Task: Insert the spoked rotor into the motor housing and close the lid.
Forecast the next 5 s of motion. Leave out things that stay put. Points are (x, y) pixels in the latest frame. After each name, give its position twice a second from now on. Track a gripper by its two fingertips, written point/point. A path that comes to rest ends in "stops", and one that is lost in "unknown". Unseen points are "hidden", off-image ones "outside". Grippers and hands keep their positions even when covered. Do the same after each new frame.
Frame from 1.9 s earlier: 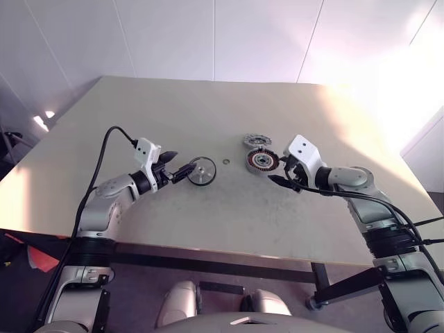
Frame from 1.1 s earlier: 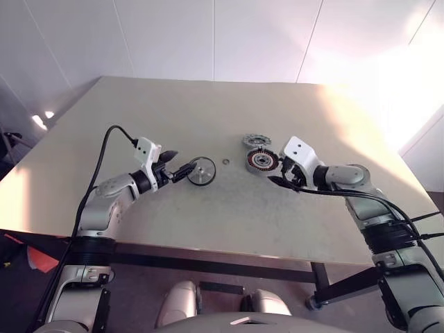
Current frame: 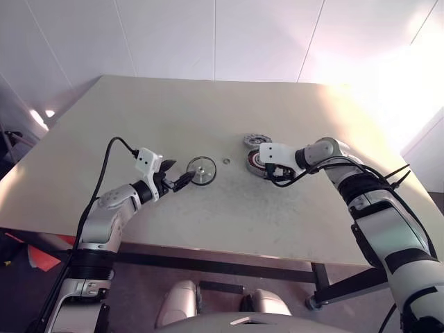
motor housing with copper coils: (262, 162) (264, 162) (277, 175) (280, 187) (268, 191) stops
round grey metal lid: (257, 141) (259, 141) (271, 152) (275, 162) (270, 165) (271, 165) (269, 165) hidden hidden hidden hidden
right gripper: (264, 177)/(265, 164) (264, 176)/(265, 165) (279, 191)/(279, 178) (282, 205)/(283, 191) (264, 219)/(273, 190) (234, 175)/(248, 155) (223, 168)/(233, 152) (217, 167)/(229, 153) (216, 166)/(227, 156) (219, 164)/(224, 159) (226, 158)/(229, 155)

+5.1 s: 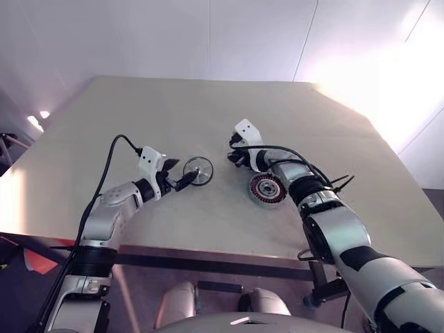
small metal ring: (230, 155) (264, 170) (270, 182) (269, 187) stops
right gripper: (228, 157)/(231, 153) (262, 171)/(265, 168) (268, 184)/(271, 180) (267, 189)/(271, 185) (266, 194)/(274, 181) (270, 182)/(273, 177) (271, 183)/(273, 180) (268, 178)/(270, 176) (266, 188)/(269, 185) (267, 182)/(270, 179) (268, 186)/(271, 183)

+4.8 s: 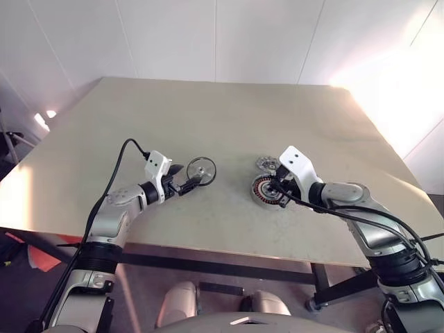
spoked rotor: (201, 171) (201, 171) (202, 171) (205, 171) (208, 169) (208, 167) (235, 160) (266, 168) (275, 179) (276, 184) (277, 189)
left gripper: (202, 178)/(184, 166) (202, 178)/(184, 166) (201, 176)/(184, 170) (203, 174)/(192, 172) (207, 173)/(204, 171) (208, 172)/(206, 170) (236, 166)/(233, 164) (265, 173)/(262, 170) (273, 182)/(270, 179) (274, 185)/(271, 182) (275, 187)/(272, 184)
right gripper: (268, 184)/(271, 181) (267, 190)/(270, 187) (267, 179)/(269, 176) (267, 172)/(270, 169) (268, 171)/(271, 168) (272, 166)/(275, 163) (293, 161)/(296, 158) (317, 165)/(320, 162) (326, 168)/(329, 165) stops

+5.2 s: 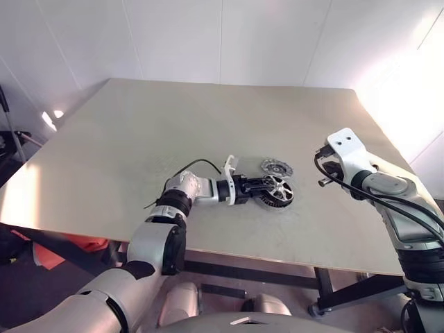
motor housing with copper coils: (275, 194) (275, 194) (275, 194) (277, 195) (273, 194) (271, 194) (266, 190) (260, 187) (256, 176) (249, 182) (244, 183)
round grey metal lid: (277, 168) (277, 168) (277, 168) (280, 169) (275, 167) (274, 166) hidden hidden (286, 182) (281, 188) (279, 187)
spoked rotor: (276, 190) (276, 191) (275, 192) (277, 193) (273, 191) (271, 191) (266, 188) (261, 185) (258, 172) (249, 180) (244, 181)
left gripper: (274, 187)/(271, 184) (249, 175)/(246, 173) (224, 164)/(221, 163) (208, 154)/(204, 153) (203, 180)/(196, 170) (202, 182)/(194, 173) (200, 182)/(192, 173) (199, 182)/(191, 173) stops
right gripper: (322, 165)/(325, 162) (304, 172)/(307, 170) (287, 180)/(289, 177) (291, 186)/(294, 183) (300, 205)/(305, 193) (289, 203)/(289, 189) (275, 202)/(279, 186) (262, 200)/(270, 184) (251, 187)/(262, 171) (248, 186)/(258, 173) (255, 168)/(266, 161)

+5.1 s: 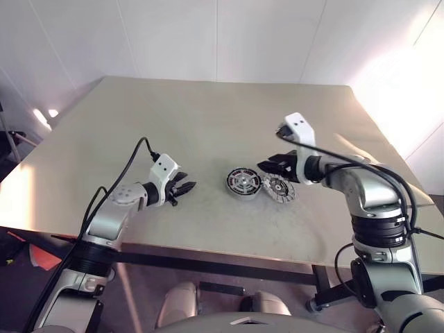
round grey metal lid: (279, 187) (279, 187) (278, 187) (277, 183) (276, 178) (268, 174) (260, 169) (254, 167) (254, 168) stops
right gripper: (257, 164)/(268, 158) (289, 185)/(293, 184) (286, 194)/(290, 194) (281, 191)/(284, 191) (276, 178)/(281, 178) (265, 169)/(276, 167) (255, 159)/(272, 157) (245, 157)/(266, 154) (241, 161)/(261, 158) (241, 165)/(260, 161) (242, 168)/(258, 162)

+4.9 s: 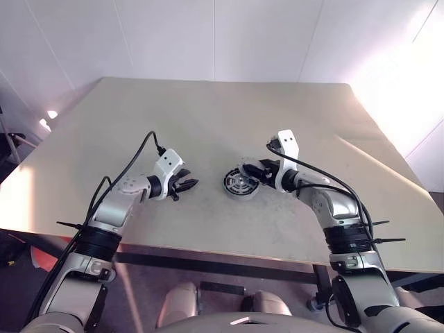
motor housing with copper coils: (241, 185) (243, 187) (243, 189) (244, 193) (244, 194) (244, 194) (246, 196) (247, 196) (255, 203) stops
round grey metal lid: (253, 170) (251, 176) (245, 182) (244, 188) (243, 191) (243, 191) (246, 192) (247, 194) (255, 199) stops
spoked rotor: (241, 182) (243, 185) (243, 187) (244, 191) hidden hidden hidden hidden hidden hidden hidden
left gripper: (198, 180)/(191, 172) (198, 180)/(190, 172) (198, 180)/(190, 172) (197, 180)/(189, 172) (196, 180)/(189, 172) (196, 182)/(188, 173) (196, 182)/(188, 173) (196, 184)/(188, 176) (195, 185)/(187, 176) (195, 185)/(187, 176) (233, 183)/(227, 180)
right gripper: (242, 166)/(259, 161) (241, 176)/(256, 164) (234, 182)/(248, 168) (234, 191)/(245, 175) (233, 195)/(244, 178) (233, 194)/(244, 178) (235, 197)/(246, 180) (236, 198)/(246, 180) (244, 203)/(255, 186) (242, 203)/(253, 186) (241, 203)/(251, 186)

